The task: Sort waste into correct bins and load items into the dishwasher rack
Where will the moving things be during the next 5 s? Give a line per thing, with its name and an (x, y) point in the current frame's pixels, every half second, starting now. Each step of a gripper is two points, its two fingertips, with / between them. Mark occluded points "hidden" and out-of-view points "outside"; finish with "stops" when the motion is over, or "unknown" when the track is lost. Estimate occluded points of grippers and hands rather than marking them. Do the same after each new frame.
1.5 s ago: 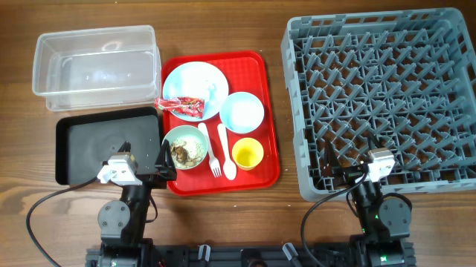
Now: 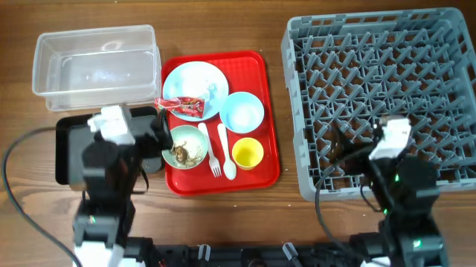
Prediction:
crumpled white napkin: (196, 83) hidden hidden (123, 78) (112, 79) stops
red snack wrapper: (181, 106) (181, 106) (181, 106) (184, 105) (184, 105) (169, 95) (153, 85) (138, 75) (136, 72) stops
pale green bowl: (184, 147) (184, 147) (184, 147) (184, 147) (184, 147) (184, 147) (184, 147) (184, 147) (184, 147) (180, 139) (158, 126)
rice and food scraps: (186, 152) (186, 152) (186, 152) (186, 152) (186, 152) (186, 152) (186, 152) (186, 152) (186, 152) (181, 145) (155, 133)
robot's left gripper: (126, 117)/(164, 112) (153, 50)/(190, 47) (195, 85)/(195, 85) (99, 51)/(133, 41) (177, 107)/(207, 91) (183, 103)/(203, 92) (190, 95)/(190, 95) (106, 70)/(124, 55) (194, 144)/(213, 142) (207, 142)/(207, 142) (162, 112)/(162, 112)

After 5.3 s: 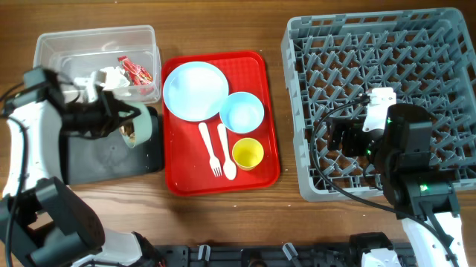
pale green bowl: (136, 125) (132, 118) (139, 116) (152, 115) (182, 99) (205, 87) stops
rice and food scraps: (129, 131) (125, 144) (124, 148) stops
yellow cup: (248, 154) (248, 154) (248, 154) (248, 154) (248, 154) (248, 154) (246, 150) (260, 90) (275, 86) (307, 94) (346, 109)
robot's left gripper: (141, 111)/(141, 111) (119, 110)/(119, 110) (113, 102)/(113, 102) (154, 104)/(154, 104) (214, 90)/(215, 90) (204, 103)/(224, 103) (232, 151)/(235, 151) (243, 76)/(243, 76) (267, 93)/(267, 93) (248, 96)/(265, 88) (169, 96)/(201, 86)
robot's right gripper: (328, 120)/(369, 117) (328, 120)/(369, 117) (328, 120)/(369, 117) (328, 120)/(369, 117) (328, 120)/(368, 117) (328, 120)/(368, 117) (328, 120)/(368, 117) (294, 123)/(322, 110) (278, 111)/(285, 79) (281, 99)/(291, 86) (368, 123)/(392, 129)

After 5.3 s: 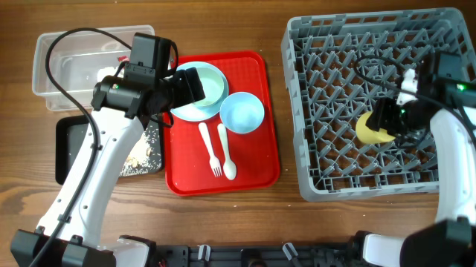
yellow cup: (374, 128) (367, 136) hidden hidden hidden hidden hidden hidden hidden hidden hidden
light blue bowl: (242, 113) (242, 113) (242, 113) (245, 111) (269, 93) (301, 67) (334, 41) (335, 41) (330, 34) (330, 40) (315, 61)
robot's left gripper: (168, 96)/(200, 86) (167, 97)/(201, 86) (128, 123)/(162, 101) (115, 125)/(147, 100) stops
robot's right gripper: (369, 123)/(393, 131) (360, 121)/(390, 131) (272, 86)/(298, 79) (262, 114)/(262, 114) (340, 5)/(340, 5) (362, 18)/(362, 18) (350, 40)/(351, 40) (345, 51)/(345, 51) (345, 37)/(346, 37) (343, 45)/(343, 45) (298, 71)/(322, 63)

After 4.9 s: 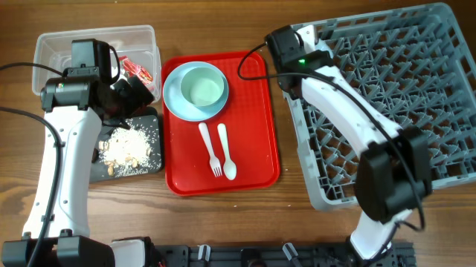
pale green bowl: (202, 86) (202, 86) (202, 86) (201, 93) (231, 71) (354, 23) (390, 41) (368, 64) (348, 71) (344, 71) (344, 68)
light blue bowl: (317, 57) (310, 71) (307, 77) (307, 77) hidden (307, 78) (307, 78) (307, 78) (307, 78) (307, 76) (307, 70)
light blue plate: (196, 91) (196, 91) (196, 91) (196, 91) (208, 95) stops
robot's left gripper: (115, 124)/(146, 99) (115, 125)/(146, 100) (95, 136)/(127, 109) stops
robot's right gripper: (322, 67)/(327, 65) (245, 70)/(268, 62) (216, 86)/(233, 83) (221, 91)/(222, 91) (254, 69)/(254, 69) (384, 10)/(384, 10) (398, 37)/(398, 37) (364, 55)/(368, 53) (332, 65)/(358, 56) (298, 148)/(315, 144) (299, 133)/(302, 133)

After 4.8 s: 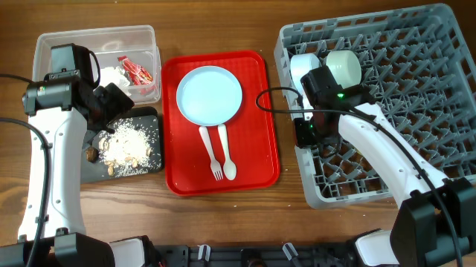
light blue bowl: (306, 73) (307, 64) stops
white plastic spoon: (227, 152) (227, 152) (227, 152) hidden hidden hidden hidden hidden hidden (320, 118) (320, 118)
robot's right gripper: (302, 141)/(306, 141) (294, 131)/(306, 131) (257, 118)/(272, 115) (228, 167)/(243, 164) (231, 172)/(240, 171) (235, 174)/(236, 174) (299, 130)/(301, 130) (306, 140)/(320, 140) (257, 103)/(272, 100) (208, 166)/(226, 156) (216, 171)/(216, 170)

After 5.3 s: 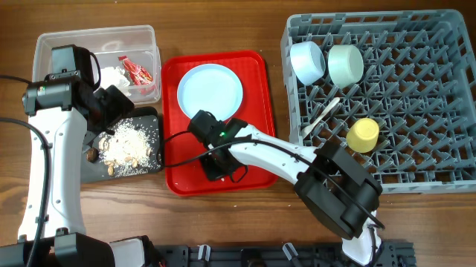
light blue plate: (210, 93) (210, 93) (210, 93) (210, 93) (210, 93) (215, 109) (285, 75) (333, 84) (340, 106) (338, 110) (336, 111)
robot's left gripper: (93, 138)/(124, 111) (93, 138)/(124, 111) (93, 138)/(124, 111) (93, 138)/(124, 111) (93, 138)/(124, 111) (93, 138)/(124, 111) (93, 138)/(124, 111) (93, 138)/(124, 111) (93, 138)/(124, 111) (98, 132)/(130, 106) (134, 133)/(172, 120)
robot's right gripper: (217, 173)/(217, 173) (276, 121)/(277, 121) (303, 131)/(306, 131) (259, 83)/(277, 81) (236, 92)/(252, 92) (242, 111)/(242, 111) (320, 65)/(321, 65) (392, 77)/(392, 77) (379, 91)/(379, 91) (334, 91)/(378, 86) (290, 106)/(327, 99)

